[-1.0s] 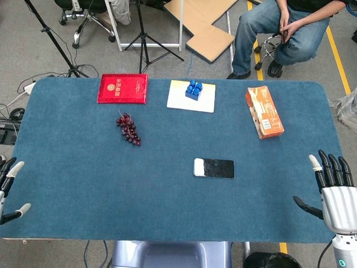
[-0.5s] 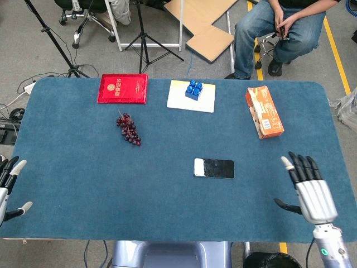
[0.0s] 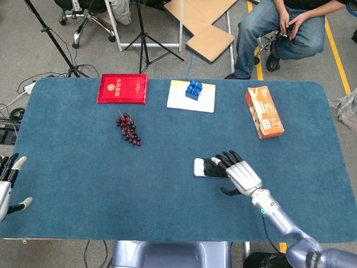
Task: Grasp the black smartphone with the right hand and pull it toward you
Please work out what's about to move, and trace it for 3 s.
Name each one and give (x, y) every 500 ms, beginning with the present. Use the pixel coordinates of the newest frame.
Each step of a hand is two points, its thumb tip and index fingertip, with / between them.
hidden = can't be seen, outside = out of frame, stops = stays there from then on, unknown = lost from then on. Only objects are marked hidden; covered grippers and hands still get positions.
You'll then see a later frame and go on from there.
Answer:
black smartphone: (214, 168) (214, 168) (214, 168) (213, 167) (211, 167) (210, 182) (215, 189)
right robot hand: (220, 188)/(212, 159) (211, 181)/(203, 156) (212, 179)/(204, 156) (211, 177)/(202, 155) (210, 176)/(201, 159) (211, 183)/(202, 175) (221, 179)/(212, 168)

